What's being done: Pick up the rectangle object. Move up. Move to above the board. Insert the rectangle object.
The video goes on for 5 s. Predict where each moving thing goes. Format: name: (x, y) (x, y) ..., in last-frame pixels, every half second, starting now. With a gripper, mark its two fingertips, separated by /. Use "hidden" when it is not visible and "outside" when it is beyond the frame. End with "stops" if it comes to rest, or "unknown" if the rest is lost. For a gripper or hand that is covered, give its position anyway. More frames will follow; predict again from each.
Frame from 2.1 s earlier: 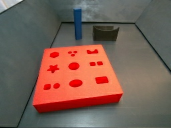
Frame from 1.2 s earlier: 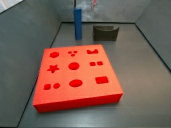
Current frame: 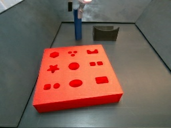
blue rectangular peg: (78, 24) (77, 23) (76, 23) (75, 22) (74, 16) (72, 7) (72, 3) (72, 2) (72, 1) (77, 1) (81, 2)
gripper: (80, 18)/(71, 12) (78, 19)/(74, 16) (78, 18)/(74, 15) (75, 18)/(71, 15) (75, 10)/(71, 7) outside outside outside outside outside outside

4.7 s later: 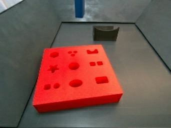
blue rectangular peg: (80, 2) (82, 2) (83, 2) (84, 2) (85, 2) (89, 7) (96, 15) (106, 25) (116, 35) (118, 44) (116, 49)
gripper: outside outside outside outside outside outside outside (104, 8)/(100, 3) (118, 29)/(114, 22) (118, 38)/(113, 31) (117, 45)/(110, 37)

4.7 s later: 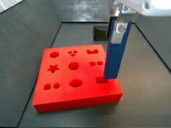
blue rectangular peg: (116, 48) (116, 49) (115, 49) (115, 49) (114, 48) (113, 48) (112, 50) (111, 53) (109, 54) stops
gripper: (117, 43)/(111, 36) (116, 45)/(109, 37) (117, 44)/(110, 37) (117, 44)/(110, 37) (115, 43)/(109, 36) (114, 43)/(108, 35) (114, 47)/(108, 39) (112, 49)/(106, 41) (111, 52)/(105, 43) stops

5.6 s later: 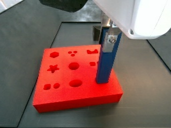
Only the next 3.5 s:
blue rectangular peg: (107, 56) (107, 56) (107, 58) (109, 63) (107, 66) (102, 70) stops
gripper: (109, 52)/(103, 44) (108, 52)/(103, 44) (108, 54)/(103, 46) (111, 59)/(106, 50) (108, 64)/(103, 55) (100, 69)/(96, 60) (102, 68)/(98, 60) (103, 68)/(99, 60)

